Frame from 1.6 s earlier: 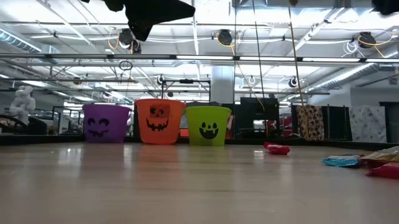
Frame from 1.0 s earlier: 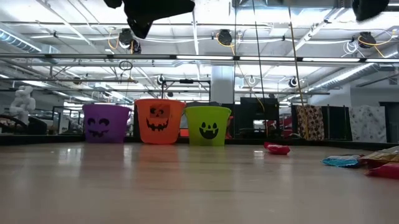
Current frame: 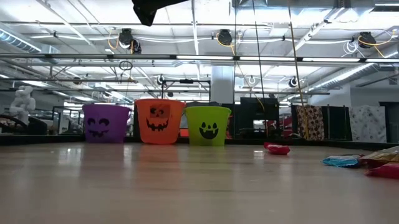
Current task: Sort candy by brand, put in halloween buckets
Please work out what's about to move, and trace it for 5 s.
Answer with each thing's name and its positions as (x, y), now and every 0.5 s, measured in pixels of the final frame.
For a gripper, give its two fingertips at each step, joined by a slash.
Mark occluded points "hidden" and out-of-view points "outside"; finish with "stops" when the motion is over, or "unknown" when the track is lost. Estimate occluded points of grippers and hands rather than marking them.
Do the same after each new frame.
robot's left gripper: outside outside outside outside outside outside outside (185, 2)/outside (197, 29)/(200, 19) (198, 35)/(202, 27) (198, 36)/(202, 28)
robot's right gripper: outside outside (226, 1)/(226, 1) (207, 39)/(207, 39) (170, 79)/(171, 79) (173, 55)/(183, 59) (259, 35)/(260, 43) (286, 97)/(285, 104) (275, 112)/(280, 111) (272, 135)/(273, 133) (269, 136)/(270, 136)

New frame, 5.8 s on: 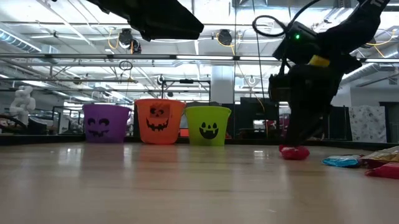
red Skittles packet: (294, 152) (295, 152) (296, 152) (297, 152) (292, 152) (288, 152) (286, 152) (286, 152) (288, 152) (280, 108) (274, 25)
robot's left gripper: (198, 34)/(202, 27) (199, 34)/(202, 27) (199, 34)/(202, 27) (199, 34)/(202, 28) (197, 38)/(200, 32) (198, 41)/(202, 35) (198, 42)/(202, 37) (199, 41)/(203, 34) (199, 41)/(203, 35) (199, 41)/(203, 35) (199, 24)/(202, 18)
robot's right gripper: (286, 141)/(287, 148) (292, 144)/(292, 145) (291, 144)/(292, 148) (288, 139)/(288, 139) (324, 129)/(321, 130) (311, 157)/(309, 157) (277, 117)/(277, 118) (290, 155)/(287, 148) (296, 161)/(294, 158) (283, 121)/(280, 123) (267, 15)/(264, 19)

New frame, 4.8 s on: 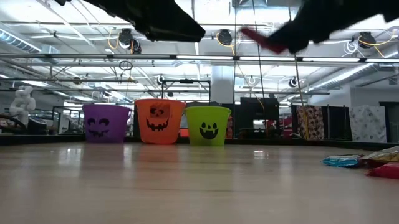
red Skittles packet: (264, 40) (288, 1) (274, 12) (259, 23) (237, 54) hidden hidden hidden hidden hidden hidden
white and blue Hershey's bar: (343, 161) (343, 161) (343, 161) (343, 161) (343, 161) (343, 161) (343, 161) (343, 161) (337, 161) (322, 159) (307, 158)
robot's left gripper: (200, 37)/(204, 32) (196, 11)/(199, 4) (196, 14)/(199, 8) (198, 17)/(202, 13) (200, 17)/(205, 12) (203, 13)/(207, 7) (202, 7)/outside (204, 11)/(208, 3) (212, 37)/(216, 32) (213, 40)/(217, 35) (216, 52)/(220, 44)
robot's right gripper: (266, 41)/(262, 46) outside outside/(264, 1) (259, 7)/(260, 14) (233, 54)/(238, 57) (202, 92)/(210, 95) (255, 59)/(259, 69) (334, 108)/(321, 120) (361, 153)/(351, 156) (302, 142)/(302, 142) (309, 124)/(309, 125)

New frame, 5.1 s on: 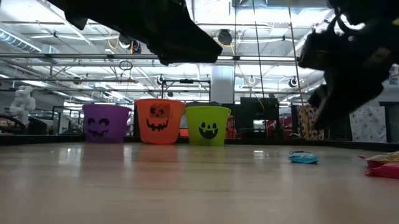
white and blue Hershey's bar: (304, 157) (297, 157) (299, 156) (298, 155) (291, 155) (290, 155) (289, 154) (290, 150) (291, 146) (293, 142) (288, 145)
robot's left gripper: (216, 57)/(220, 49) (218, 62)/(222, 55) (220, 85)/(224, 82) (252, 122)/(257, 124) (255, 127)/(252, 141) (246, 144)/(248, 145) (252, 156)/(253, 157) (252, 158)/(252, 158) (255, 151)/(255, 151) (262, 124)/(262, 124) (272, 106)/(272, 106)
robot's right gripper: (315, 129)/(315, 129) (293, 154)/(292, 154) (313, 129)/(313, 129) (339, 160)/(339, 160) (326, 158)/(326, 158) (324, 157)/(323, 157) (324, 157)/(324, 157) (324, 157)/(324, 157) (327, 158)/(327, 158) (329, 159)/(327, 159) (335, 162)/(323, 159)

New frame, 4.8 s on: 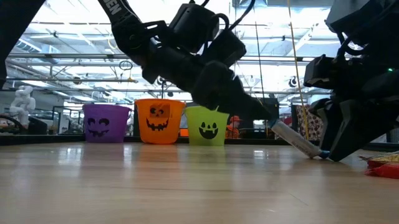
white and blue Hershey's bar: (295, 139) (277, 154) (277, 154) (273, 154) (272, 153) (271, 153) (271, 152) (269, 152) (269, 152) (272, 148) (274, 144)
yellow and red candy packet: (385, 160) (385, 160) (385, 160) (385, 160) (385, 160) (385, 155) (382, 152) (379, 153) (377, 156) stops
robot's left gripper: (268, 115)/(268, 115) (265, 110)/(265, 110) (238, 144)/(238, 144) (240, 152)/(239, 153) (240, 153)/(239, 153) (239, 153)/(239, 153) (240, 151)/(239, 152) (242, 150)/(241, 151) (242, 149)/(242, 150) (237, 120)/(237, 120) (238, 115)/(238, 115)
robot's right gripper: (332, 160)/(322, 158) (334, 161)/(322, 158) (313, 155)/(303, 150) (305, 157)/(298, 154) (312, 153)/(300, 144) (307, 155)/(289, 136) (298, 156)/(284, 140) (295, 156)/(289, 149) (291, 156)/(291, 156) (295, 136)/(295, 136) (298, 128)/(298, 128)

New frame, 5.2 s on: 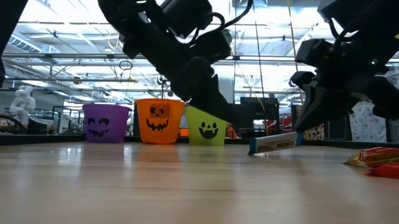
white and blue Hershey's bar: (276, 142) (275, 143) (274, 143) (275, 144) (268, 133) hidden hidden hidden (154, 37) (110, 82) (100, 101)
robot's left gripper: (234, 118)/(235, 119) (243, 134)/(249, 141) (247, 144)/(250, 147) (251, 142)/(251, 143) (244, 129)/(244, 129) (231, 21)/(231, 21) outside outside (145, 33)/(146, 33) (102, 75)/(102, 75) (98, 90)/(103, 91)
robot's right gripper: (297, 130)/(297, 130) (295, 130)/(295, 130) (294, 131)/(294, 131) (295, 132)/(295, 132) (300, 112)/(294, 108) (303, 104)/(300, 103) (306, 105)/(302, 105) (298, 108)/(296, 106) (284, 102)/(282, 100) stops

